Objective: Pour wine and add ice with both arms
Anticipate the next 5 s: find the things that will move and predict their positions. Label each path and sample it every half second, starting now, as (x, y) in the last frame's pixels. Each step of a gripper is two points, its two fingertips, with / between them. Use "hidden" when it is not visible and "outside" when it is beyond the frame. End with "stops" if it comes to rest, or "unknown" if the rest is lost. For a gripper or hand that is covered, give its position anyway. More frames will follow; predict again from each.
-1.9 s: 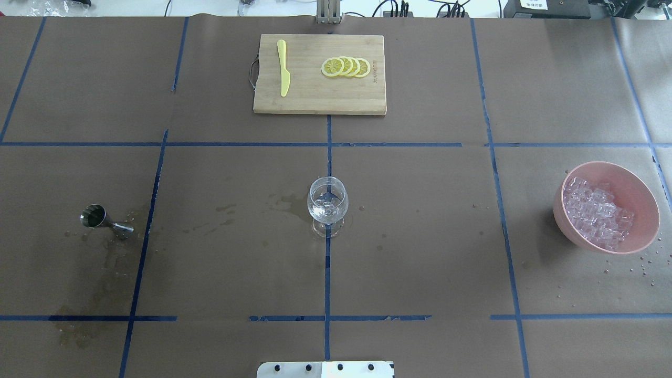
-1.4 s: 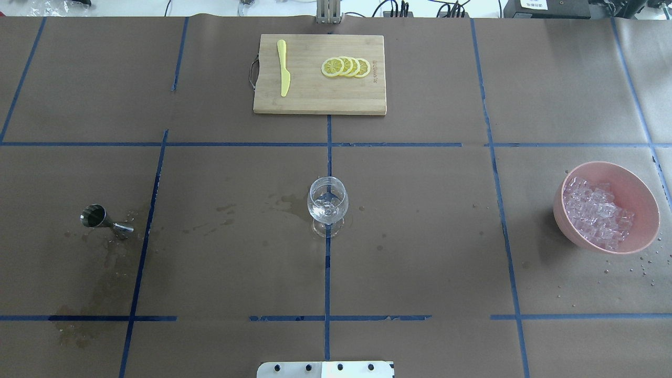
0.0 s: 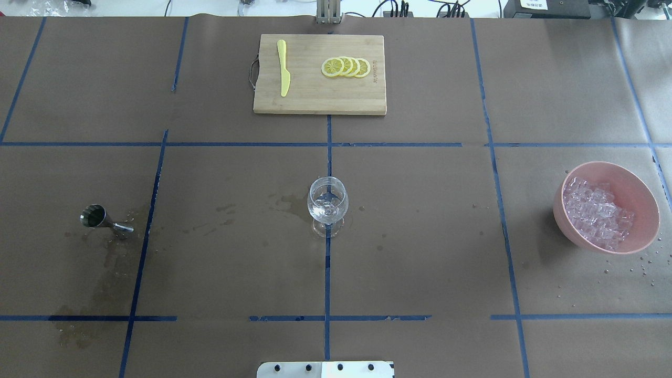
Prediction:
robot's left gripper: outside outside (1, 158)/(33, 171) (41, 192)/(75, 203) (61, 224)/(96, 233) (75, 240)/(111, 245) (83, 227)/(121, 230) (88, 218)/(125, 221) (102, 215)/(125, 217) (104, 215)/(122, 217) (113, 219)/(128, 221)
robot's right gripper: outside (669, 130)/outside (664, 128)/outside (658, 129)/outside stops

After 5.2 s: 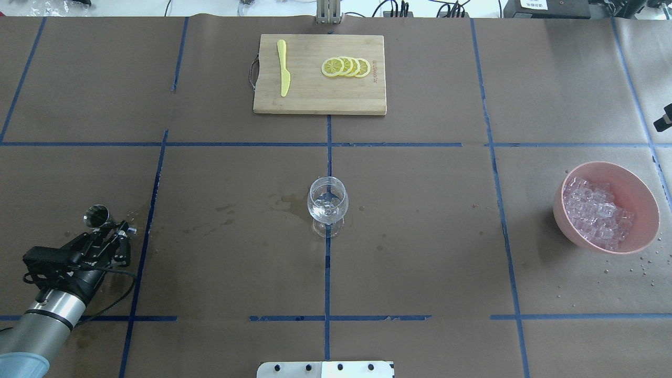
steel jigger: (108, 222) (108, 222) (108, 221) (107, 219) (135, 213) (164, 207) (211, 193) (238, 173) (261, 167) (282, 173) (300, 178)
robot's left gripper: (114, 219)/(127, 221) (106, 214)/(123, 215) (109, 215)/(124, 216) (114, 215)/(123, 216) (132, 211)/(142, 213) (171, 202)/(181, 205) (215, 187)/(225, 190) (235, 167)/(246, 171) (257, 162)/(267, 168) (277, 168)/(285, 174) (287, 168)/(293, 175)

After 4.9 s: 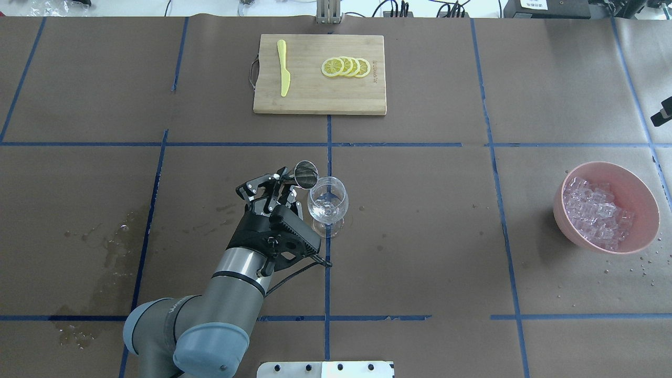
steel jigger: (300, 177) (300, 178) (296, 173) (296, 166) (294, 164) (295, 167) (287, 163) (270, 162) (200, 174) (139, 190) (122, 198)
robot's left gripper: (286, 168)/(292, 175) (290, 163)/(295, 171) (290, 160)/(294, 168) (293, 152)/(293, 160) (291, 152)/(290, 160) (293, 154)/(291, 162) (286, 148)/(288, 157) (256, 152)/(264, 160) (194, 170)/(203, 176) (139, 187)/(149, 190) (116, 199)/(125, 201)
robot's right gripper: (653, 123)/outside (653, 123)/outside (652, 123)/outside (652, 123)/outside (651, 123)/outside (649, 124)/outside (647, 125)/outside (643, 126)/outside stops

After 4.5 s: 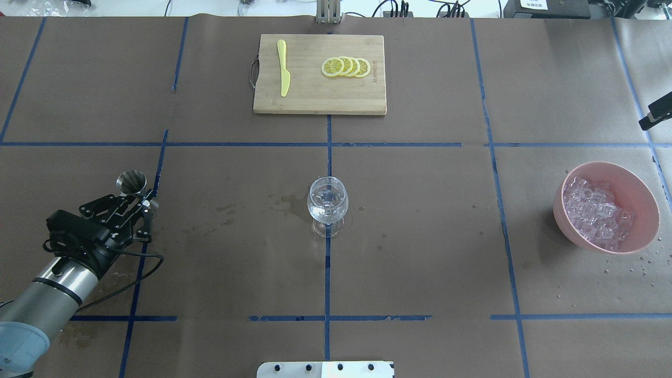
steel jigger: (136, 190) (122, 199) (108, 207) (111, 213) (114, 218) (117, 223) stops
robot's left gripper: (138, 187)/(147, 191) (115, 199)/(124, 202) (119, 206)/(127, 207) (126, 213)/(134, 215) (126, 214)/(134, 216) (123, 214)/(135, 216) (116, 214)/(140, 220) (107, 227)/(142, 241) (75, 244)/(108, 264) (19, 231)/(50, 257) outside/(2, 240)
robot's right gripper: (641, 127)/outside (640, 128)/outside (639, 128)/outside (638, 128)/outside (638, 128)/outside (638, 128)/outside (638, 128)/outside (637, 125)/outside (627, 130)/(665, 130) (610, 159)/(648, 160) (595, 185)/(633, 191)

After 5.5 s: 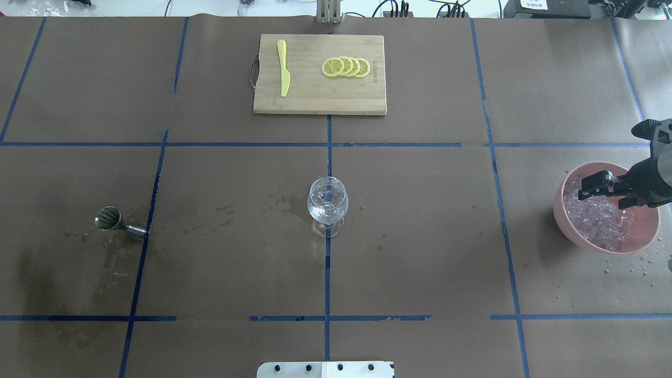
clear ice cube: (606, 211) (605, 212) (605, 213) (564, 203) (489, 185) (412, 168) (334, 167) (321, 178) (323, 188) (325, 194) (328, 204)
robot's left gripper: outside outside outside/(1, 232) outside/(0, 226) outside outside outside/(0, 218) outside/(0, 218) outside/(0, 217) outside outside/(1, 226)
robot's right gripper: (579, 197)/(616, 205) (584, 205)/(619, 213) (594, 212)/(608, 215) (582, 200)/(592, 202) (514, 162)/(524, 166) (388, 165)/(398, 172) (317, 162)/(327, 170) (312, 174)/(323, 182) (313, 184)/(325, 193) (313, 175)/(346, 199) (406, 160)/(446, 186)

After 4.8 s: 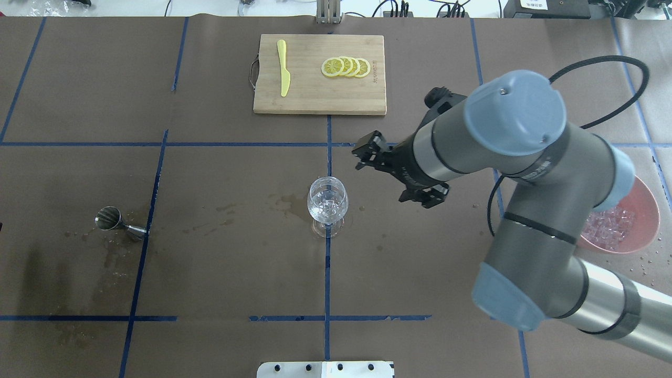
robot's left gripper: outside/(1, 224) outside outside outside outside outside outside outside outside outside outside
robot's right gripper: (358, 167)/(397, 196) (480, 144)/(521, 164) (596, 117)/(640, 126) (651, 121)/outside (664, 125)/outside (664, 122)/outside (664, 125)/outside (665, 129)/outside outside stops

